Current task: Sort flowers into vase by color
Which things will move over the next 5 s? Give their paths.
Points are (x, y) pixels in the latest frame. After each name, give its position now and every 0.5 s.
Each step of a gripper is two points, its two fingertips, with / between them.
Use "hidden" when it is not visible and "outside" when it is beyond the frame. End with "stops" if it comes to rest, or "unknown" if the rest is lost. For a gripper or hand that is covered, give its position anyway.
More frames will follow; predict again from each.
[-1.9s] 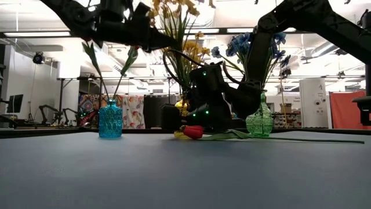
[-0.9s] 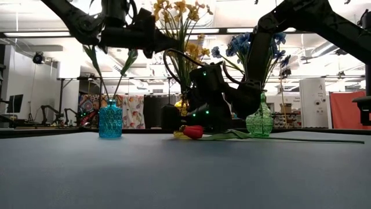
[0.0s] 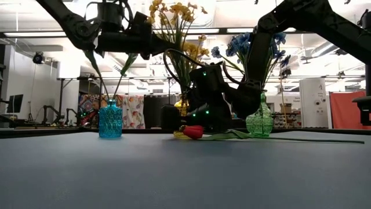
yellow flower bunch: (178, 48) (177, 50) (175, 60) (177, 69) (178, 73) (178, 73) (177, 72) (177, 72) stops
red tulip: (123, 76) (123, 76) (123, 76) (123, 76) (123, 76) (123, 75) (122, 74) (122, 73) (119, 69) (115, 65) (112, 61)
robot's left gripper: (175, 46)/(175, 46) (174, 51)/(174, 51) (170, 69)/(170, 69) (174, 77)/(174, 77) (175, 81)/(175, 81) (172, 84)/(173, 84) (162, 80)/(164, 79) (158, 81)/(159, 80) (154, 78)/(155, 77) (153, 74)/(154, 73) (149, 58)/(150, 55)
robot's right gripper: (172, 123)/(189, 125) (172, 123)/(189, 125) (172, 123)/(188, 125) (171, 123)/(188, 124) (171, 123)/(188, 124) (171, 123)/(188, 124) (170, 123)/(188, 124) (170, 123)/(189, 124) (170, 123)/(189, 124) (171, 120)/(191, 119) (169, 113)/(189, 110)

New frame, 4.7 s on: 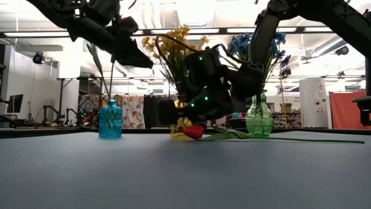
red tulip: (114, 63) (111, 59) (109, 60) (108, 58) (107, 57) (106, 49) (105, 37) (104, 28) hidden (32, 135) (33, 136)
robot's left gripper: (152, 67)/(153, 65) (149, 56)/(150, 53) (146, 68)/(147, 64) (140, 72)/(140, 67) (141, 66)/(142, 61) (142, 53)/(142, 45) (143, 39)/(143, 29) (143, 32)/(143, 20) (140, 25)/(141, 11) (137, 9)/outside outside
robot's right gripper: (169, 117)/(189, 115) (168, 112)/(189, 109) (167, 112)/(188, 109) (165, 112)/(186, 108) (170, 110)/(192, 104) (172, 106)/(193, 99) (168, 102)/(191, 95) (170, 102)/(190, 95) (167, 95)/(187, 91) (207, 122)/(215, 112) (235, 128)/(236, 116)

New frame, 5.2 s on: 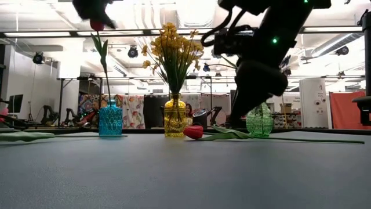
red tulip: (34, 136) (34, 136) (36, 136) (38, 136) (35, 136) (26, 120) (34, 77) (65, 50) (93, 61) (137, 74) (181, 87)
robot's left gripper: (116, 25)/(113, 3) (49, 100)/(49, 102) (39, 140)/(38, 151) (50, 125)/(50, 134) (45, 132)/(45, 142) (36, 133)/(36, 134) (37, 63)/(36, 63) (64, 50)/(64, 50) (80, 62)/(80, 62) (99, 53)/(99, 53) (118, 40)/(110, 37)
robot's right gripper: (232, 120)/(233, 110) (230, 114)/(231, 106) (226, 109)/(225, 101) (224, 105)/(223, 98) (221, 103)/(220, 97) (221, 102)/(220, 97) (171, 45)/(175, 48) outside/(146, 2) (122, 45)/(128, 47) (139, 73)/(139, 73) (172, 106)/(172, 106)

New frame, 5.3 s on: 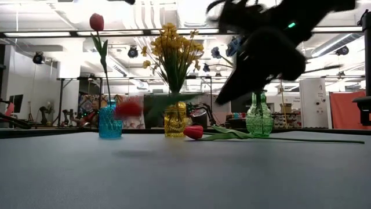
red tulip: (208, 95) (211, 60) (214, 25) (215, 3) (204, 5) (180, 12) (155, 18) (141, 22) (142, 23) (149, 17) (162, 2)
robot's left gripper: (133, 4)/outside (129, 3)/outside outside outside outside (151, 7)/(150, 6) (144, 17)/(144, 17) (150, 11)/(150, 11) (151, 11)/(151, 10) (149, 14)/(149, 9) (110, 44)/(100, 34)
robot's right gripper: (216, 105)/(216, 105) (212, 44)/(212, 44) outside outside outside (163, 8)/(174, 21) outside outside outside outside outside

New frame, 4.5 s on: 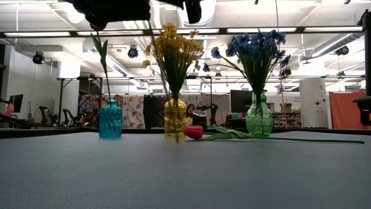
red tulip: (149, 17) (162, 2) (147, 4) (128, 20) (128, 37) (126, 44) (125, 47) (125, 50) (125, 58) (125, 64) (125, 64)
robot's left gripper: (149, 14)/(149, 9) (110, 44)/(100, 34) (85, 34)/(83, 26) (78, 44)/(76, 42) (71, 55)/(69, 55) (71, 54)/(70, 55) (72, 54)/(70, 55) (73, 53)/(72, 54) (73, 53)/(72, 54) (73, 53)/(72, 54) (75, 51)/(75, 52)
robot's right gripper: outside outside outside outside (132, 13)/(132, 13) (131, 17)/(131, 17) (130, 19)/(130, 19) (128, 23)/(129, 24) (124, 28)/(129, 31) (123, 24)/(137, 28) outside

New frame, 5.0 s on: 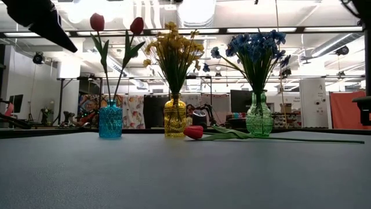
red tulip: (252, 136) (252, 136) (252, 136) (252, 136) (252, 136) (256, 136) (250, 64) (238, 17) (210, 2) (189, 2) (181, 2)
robot's left gripper: (75, 51)/(75, 52) (78, 44)/(71, 36) (73, 61)/(65, 55) (79, 61)/(72, 57) (95, 45)/(88, 37) (117, 43)/(114, 34) (118, 22)/(109, 9) outside outside outside outside
robot's right gripper: outside outside (255, 60)/(252, 64) (239, 128)/(246, 121) (249, 143)/(251, 140) (252, 140)/(252, 140) (238, 74)/(238, 74) outside outside outside outside

